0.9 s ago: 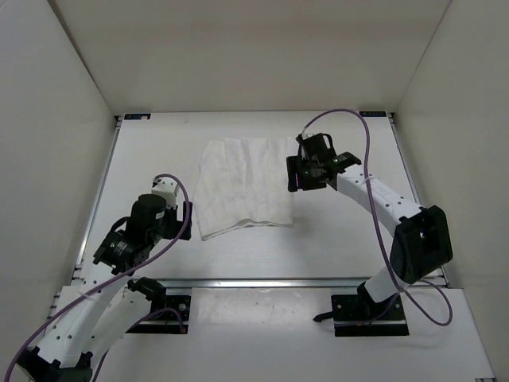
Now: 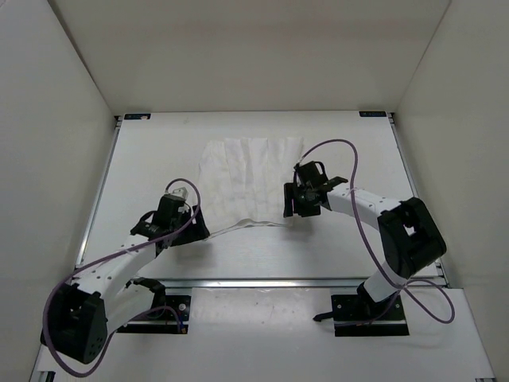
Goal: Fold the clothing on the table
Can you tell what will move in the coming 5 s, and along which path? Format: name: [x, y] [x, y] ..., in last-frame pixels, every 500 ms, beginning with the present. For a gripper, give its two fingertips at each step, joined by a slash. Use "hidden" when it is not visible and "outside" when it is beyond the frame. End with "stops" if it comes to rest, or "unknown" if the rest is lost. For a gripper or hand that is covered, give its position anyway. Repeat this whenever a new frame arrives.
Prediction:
white pleated skirt: [247, 184] [249, 182] [250, 176] [246, 201] [245, 132] [256, 184] [257, 207] [260, 214] [261, 209] [255, 200] [252, 196]
left gripper: [200, 212]/[209, 236] [209, 230]/[211, 235] [213, 185]/[213, 189] [206, 143]/[206, 147] [200, 129]/[200, 132] [210, 222]/[211, 225] [209, 237]/[209, 240] [210, 226]/[210, 229] [213, 207]/[213, 210] [208, 188]/[204, 194] [204, 182]/[193, 191]
right gripper: [285, 188]/[285, 217] [286, 212]/[287, 217] [281, 186]/[282, 189] [281, 140]/[282, 144] [290, 132]/[291, 136] [298, 216]/[299, 219] [303, 236]/[304, 239] [310, 230]/[311, 233] [311, 210]/[312, 213] [304, 181]/[310, 187] [307, 171]/[319, 178]

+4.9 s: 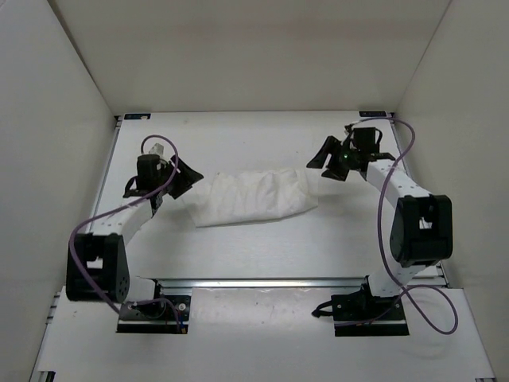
white pleated skirt: [252, 197] [254, 196] [258, 196] [260, 197] [258, 197] [257, 197] [264, 195] [270, 191] [262, 195] [252, 201] [248, 202]
left gripper: [204, 176]/[192, 187] [204, 210]/[202, 213] [209, 212]/[208, 215] [214, 209]/[206, 216] [201, 207]/[207, 222] [191, 206]/[210, 226] [206, 212]/[212, 221] [227, 218]/[228, 221] [234, 219]/[235, 222] [229, 217]/[231, 220] [216, 207]/[226, 214]
right gripper: [306, 166]/[321, 175] [309, 192]/[310, 195] [312, 198]/[314, 202] [315, 193]/[326, 200] [310, 197]/[323, 206] [306, 208]/[313, 213] [312, 210]/[314, 212] [311, 177]/[313, 180] [268, 181]/[270, 184] [230, 202]/[235, 204] [223, 210]/[234, 211]

